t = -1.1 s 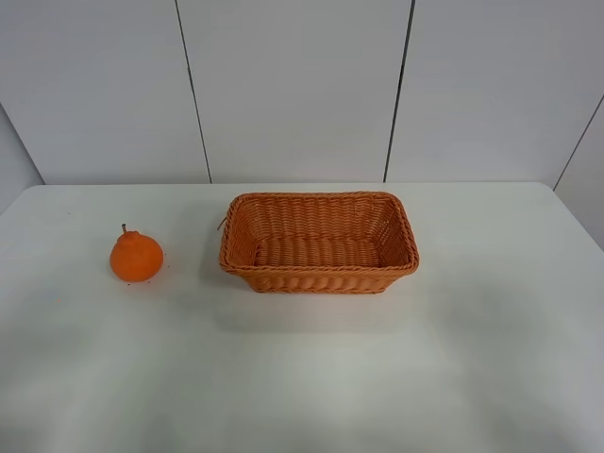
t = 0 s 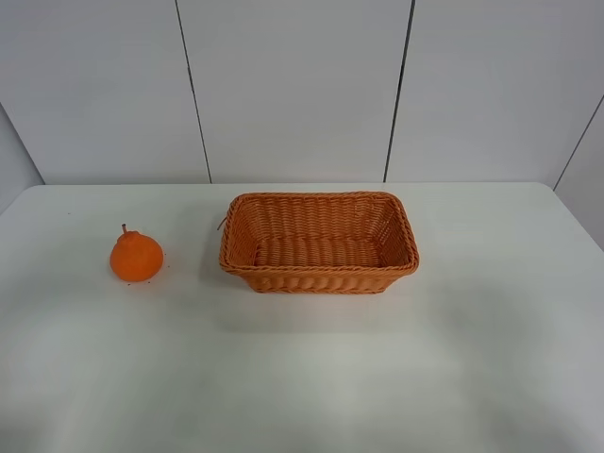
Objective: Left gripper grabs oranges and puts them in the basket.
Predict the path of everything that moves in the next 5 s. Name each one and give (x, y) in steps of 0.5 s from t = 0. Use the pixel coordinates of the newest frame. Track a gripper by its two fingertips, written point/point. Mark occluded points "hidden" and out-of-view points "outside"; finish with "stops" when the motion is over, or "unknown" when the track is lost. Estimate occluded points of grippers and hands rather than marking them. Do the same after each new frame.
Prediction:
orange with stem: (136, 257) (136, 257) (136, 257) (136, 257) (136, 257) (130, 256) (121, 212) (147, 155) (212, 170) (257, 207) (302, 243)
left black gripper: outside outside (61, 187)/(117, 186) (85, 216)/(136, 214) (109, 244)/(155, 243) (112, 250)/(146, 254) (107, 202)/(127, 209) (132, 145)/(153, 152) (195, 159)/(220, 169) (238, 195)/(272, 207) (280, 230)/(324, 246)

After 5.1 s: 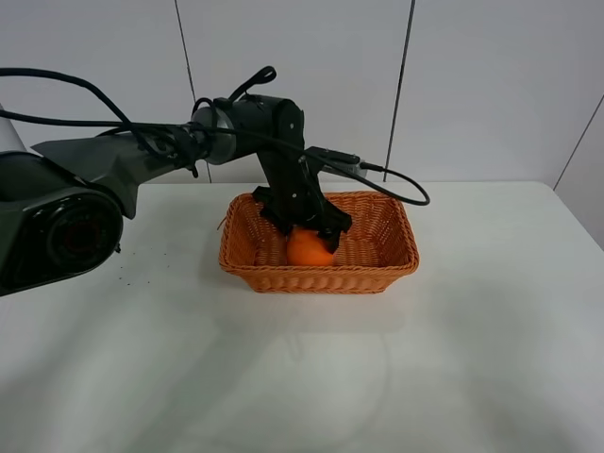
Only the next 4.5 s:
left black gripper: (287, 236)/(332, 252) (266, 205)/(315, 221) (237, 155)/(289, 169) (119, 145)/(170, 148) (66, 141)/(128, 141) (12, 137)/(85, 134) (0, 190)/(29, 188) outside outside outside

